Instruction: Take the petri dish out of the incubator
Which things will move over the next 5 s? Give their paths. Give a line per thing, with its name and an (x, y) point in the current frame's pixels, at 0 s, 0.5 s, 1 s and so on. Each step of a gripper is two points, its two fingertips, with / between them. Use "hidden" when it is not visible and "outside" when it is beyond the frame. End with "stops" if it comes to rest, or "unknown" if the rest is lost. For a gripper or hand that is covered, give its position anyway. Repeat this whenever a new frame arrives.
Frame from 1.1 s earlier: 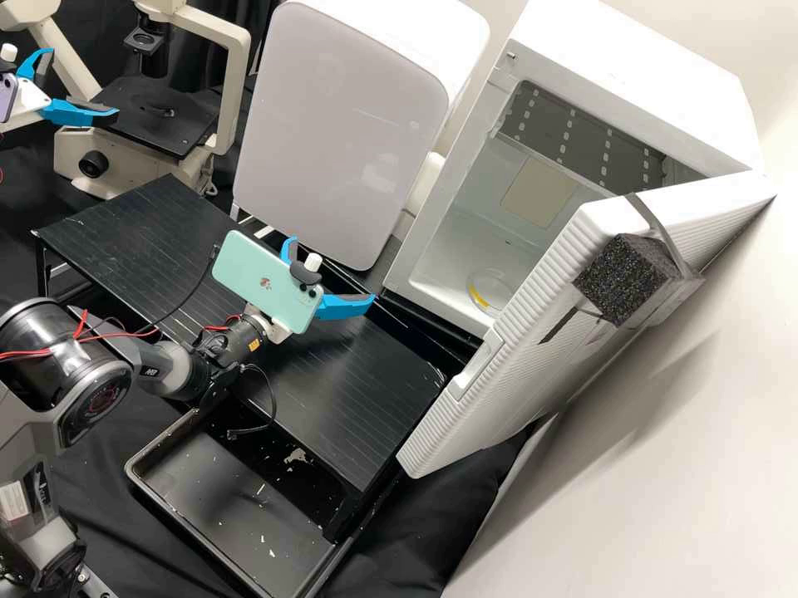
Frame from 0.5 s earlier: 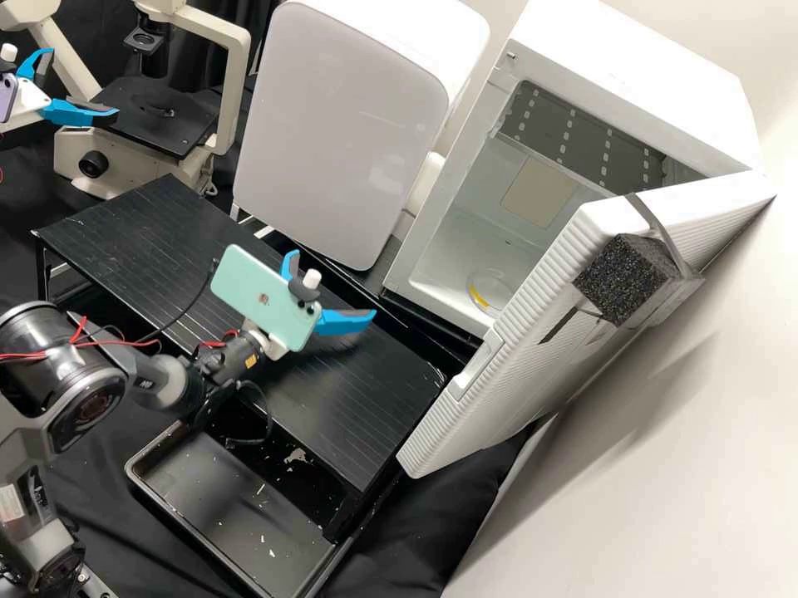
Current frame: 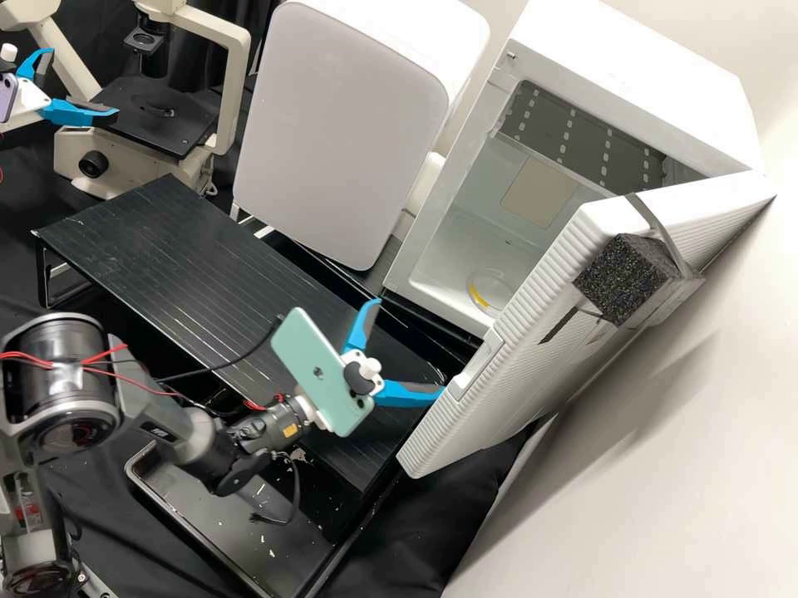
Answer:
right gripper: (380, 299)/(446, 390) (419, 279)/(477, 367) (441, 271)/(498, 350) (450, 272)/(506, 344) (457, 269)/(513, 338) (466, 268)/(522, 334) (472, 270)/(527, 332) (470, 266)/(527, 327) (462, 258)/(521, 319) (459, 255)/(520, 316) (458, 252)/(520, 314)

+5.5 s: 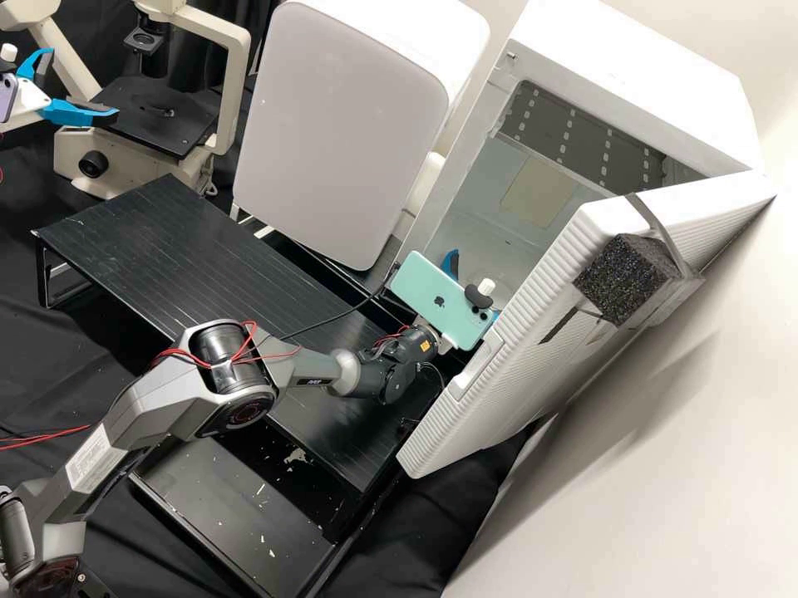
clear petri dish with yellow tape: (491, 292) (489, 289) (486, 287) (486, 287) (470, 292) (440, 294) (335, 297) (269, 299) (248, 301) stops
right gripper: (458, 249)/(520, 311) (469, 254)/(512, 305) (474, 257)/(510, 300) (474, 257)/(510, 300) (454, 263)/(501, 308) (419, 262)/(475, 313) (310, 265)/(372, 308) (241, 270)/(308, 305) (219, 273)/(287, 305) (213, 275)/(284, 308) (212, 270)/(296, 311)

